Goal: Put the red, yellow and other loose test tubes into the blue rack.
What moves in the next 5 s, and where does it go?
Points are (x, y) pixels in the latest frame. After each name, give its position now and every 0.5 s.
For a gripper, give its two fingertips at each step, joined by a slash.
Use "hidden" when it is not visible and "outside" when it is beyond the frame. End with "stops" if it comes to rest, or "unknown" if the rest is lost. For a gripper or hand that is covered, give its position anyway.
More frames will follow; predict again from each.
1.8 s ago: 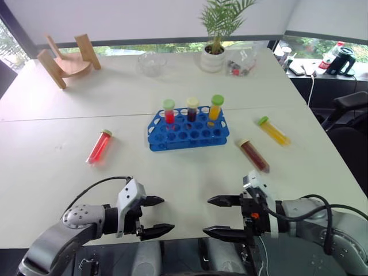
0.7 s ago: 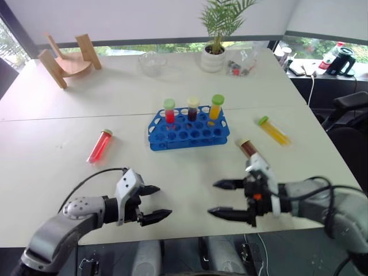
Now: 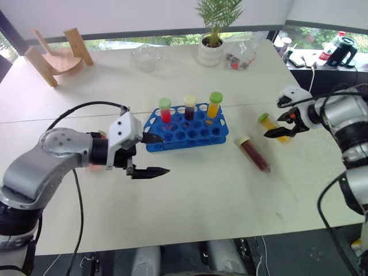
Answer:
yellow test tube with green cap: (274, 131) (274, 131) (250, 119) (227, 106) (223, 116) (220, 122) stops
brown test tube with cream cap: (254, 155) (254, 155) (254, 155) (254, 155) (254, 155) (254, 155) (254, 155) (257, 152) (251, 144) (227, 132) (202, 119)
left gripper: (164, 140)/(170, 171) (166, 148)/(173, 178) (158, 149)/(166, 176) (150, 151)/(158, 174) (150, 151)/(159, 174) (150, 154)/(160, 176) (162, 154)/(168, 182) (175, 164)/(181, 195) (173, 166)/(181, 196) (159, 161)/(167, 188) (145, 156)/(154, 179)
right gripper: (277, 120)/(263, 135) (275, 124)/(267, 134) (254, 112)/(243, 119) (233, 101)/(219, 104) (232, 108)/(213, 115) (230, 112)/(207, 124) (245, 124)/(230, 141) (257, 137)/(246, 151) (248, 137)/(240, 146) (227, 124)/(217, 131) (205, 111)/(193, 117)

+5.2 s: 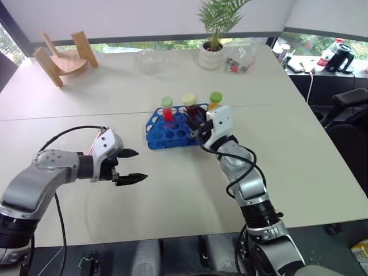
brown test tube with cream cap: (193, 114) (191, 117) (192, 121) (195, 126) stops
red test tube with green cap: (99, 147) (99, 147) (99, 147) (99, 147) (99, 147) (99, 147) (100, 146) (105, 140) (132, 130) (158, 121) (170, 118)
left gripper: (139, 154)/(148, 176) (140, 157)/(149, 179) (141, 156)/(151, 178) (138, 148)/(149, 168) (101, 106)/(119, 117) (101, 135)/(110, 142) (98, 137)/(108, 145) (104, 137)/(111, 143) (129, 128)/(138, 134) (155, 120)/(165, 124) (167, 116)/(177, 122)
right gripper: (197, 106)/(184, 112) (195, 109)/(181, 114) (197, 114)/(183, 118) (205, 117)/(178, 129) (196, 143)/(188, 174) (194, 160)/(193, 194) (194, 158)/(191, 190) (198, 155)/(194, 186) (208, 151)/(202, 179) (218, 148)/(211, 172) (221, 144)/(212, 168)

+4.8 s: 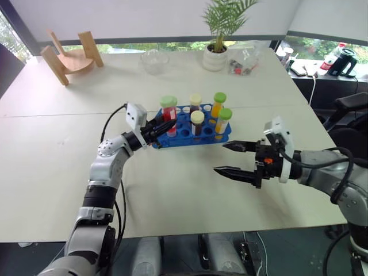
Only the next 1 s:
left gripper: (166, 115)/(177, 120) (168, 118)/(178, 124) (170, 120)/(179, 127)

